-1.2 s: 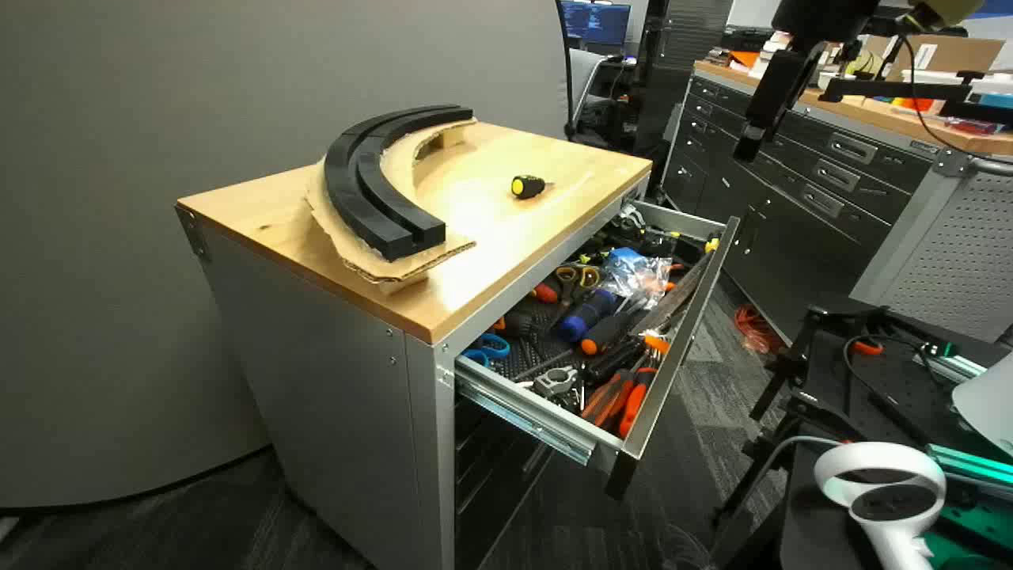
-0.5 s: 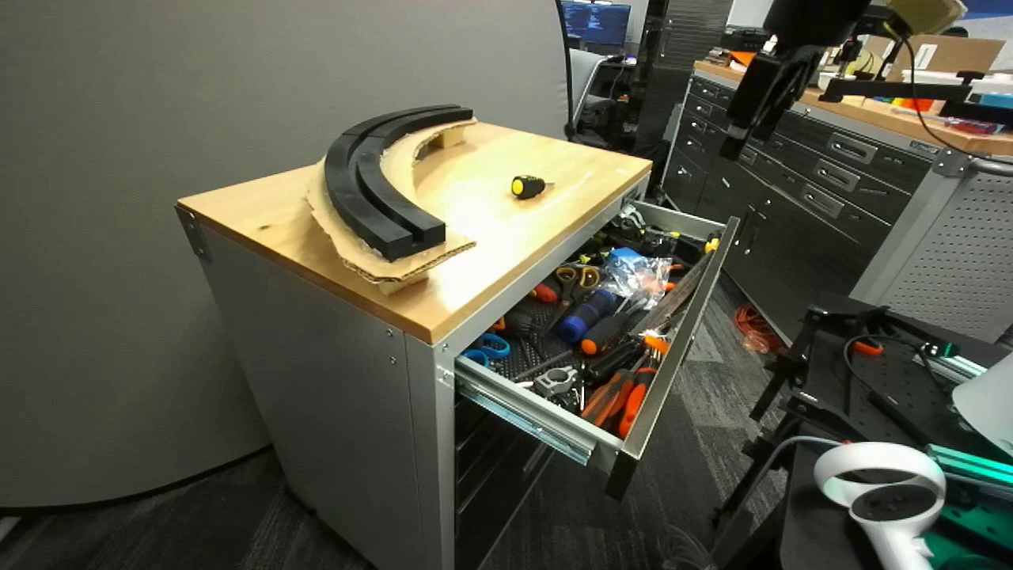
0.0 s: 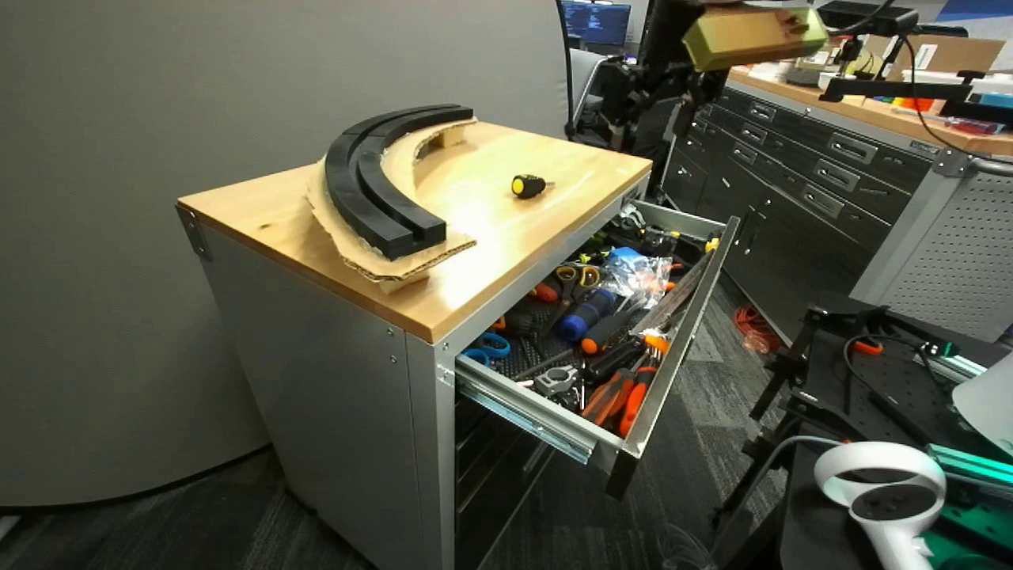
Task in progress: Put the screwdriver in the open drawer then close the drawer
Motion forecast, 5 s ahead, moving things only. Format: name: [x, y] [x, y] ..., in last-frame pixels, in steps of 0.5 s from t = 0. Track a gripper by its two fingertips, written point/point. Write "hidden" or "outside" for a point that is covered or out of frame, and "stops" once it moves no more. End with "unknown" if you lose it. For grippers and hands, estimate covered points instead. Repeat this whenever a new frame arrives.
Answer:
stubby black and yellow screwdriver: [530, 187] [530, 187] [530, 187] [530, 187] [530, 187] [530, 187] [527, 187] [533, 192] [570, 211] [603, 253] [602, 290]
gripper: [674, 135]/[619, 149] [623, 127]/[562, 128] [538, 175]/[481, 164] [520, 169]/[466, 155] [538, 194]/[485, 186] [550, 192]/[505, 185] [537, 190]/[518, 187] [538, 195]/[518, 197] [576, 211]/[556, 217] [611, 242]/[593, 257] [645, 241]/[629, 278]

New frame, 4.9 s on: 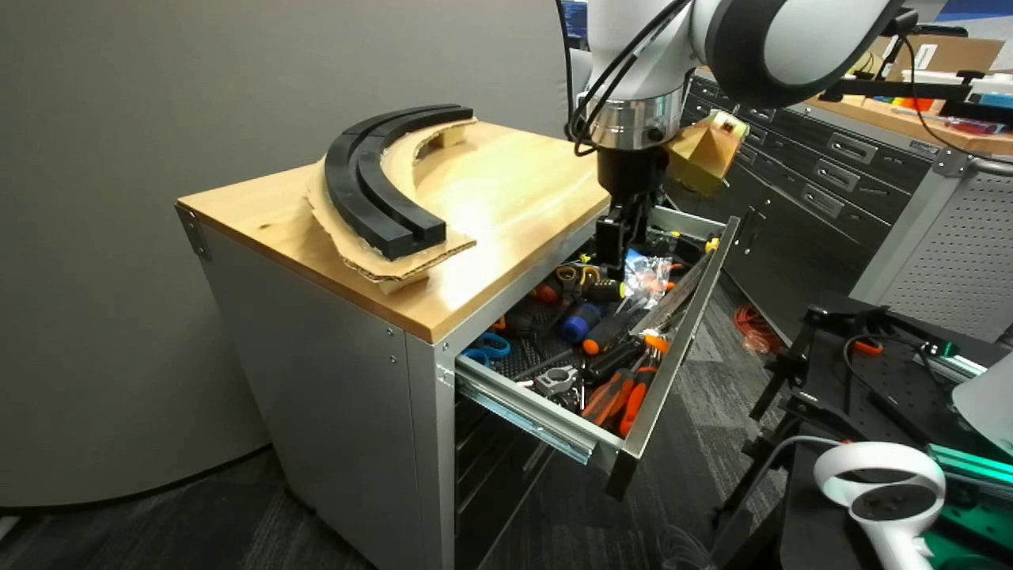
stubby black and yellow screwdriver: [602, 290] [604, 291] [605, 291] [605, 291] [602, 290] [578, 280] hidden hidden hidden hidden hidden
metal tool drawer with black front: [587, 323] [587, 323] [587, 323] [587, 323] [584, 321] [557, 310] [505, 290] [490, 284] [478, 279] stops
gripper: [634, 244]/[616, 277] [680, 231]/[670, 266] [737, 237]/[717, 275] [763, 278]/[743, 301] [717, 294]/[716, 294] [688, 290]/[687, 290] [629, 271]/[628, 271] [610, 276]/[609, 276] [604, 276]/[604, 277] [602, 265]/[584, 269] [606, 225]/[560, 241]

